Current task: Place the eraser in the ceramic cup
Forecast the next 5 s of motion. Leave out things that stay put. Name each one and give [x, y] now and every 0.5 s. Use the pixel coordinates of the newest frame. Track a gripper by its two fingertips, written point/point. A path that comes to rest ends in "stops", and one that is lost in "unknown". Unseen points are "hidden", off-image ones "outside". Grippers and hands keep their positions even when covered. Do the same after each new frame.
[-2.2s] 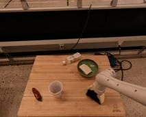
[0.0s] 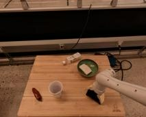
black eraser: [93, 97] [93, 97] [93, 97] [94, 95] [94, 94] [92, 91] [86, 88] [77, 84] [69, 84] [62, 84] [56, 84]
robot's right gripper: [98, 102]/[87, 90] [98, 102]/[88, 91] [94, 98]/[91, 94] [95, 95]/[94, 95] [96, 91]/[95, 91] [91, 89]/[90, 89] [85, 86]/[84, 85] [77, 83]/[76, 82] [67, 83]/[66, 83] [61, 83]/[60, 83] [54, 83]/[53, 83]

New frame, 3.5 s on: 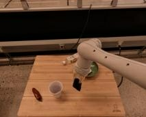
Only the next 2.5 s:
black eraser: [77, 84] [69, 84] [62, 84] [56, 84] [53, 85] [53, 86]
robot's right gripper: [77, 83]/[76, 82] [67, 83]/[66, 83] [61, 83]/[60, 83] [54, 83]/[53, 83] [57, 86]/[46, 83] [60, 86]/[42, 81]

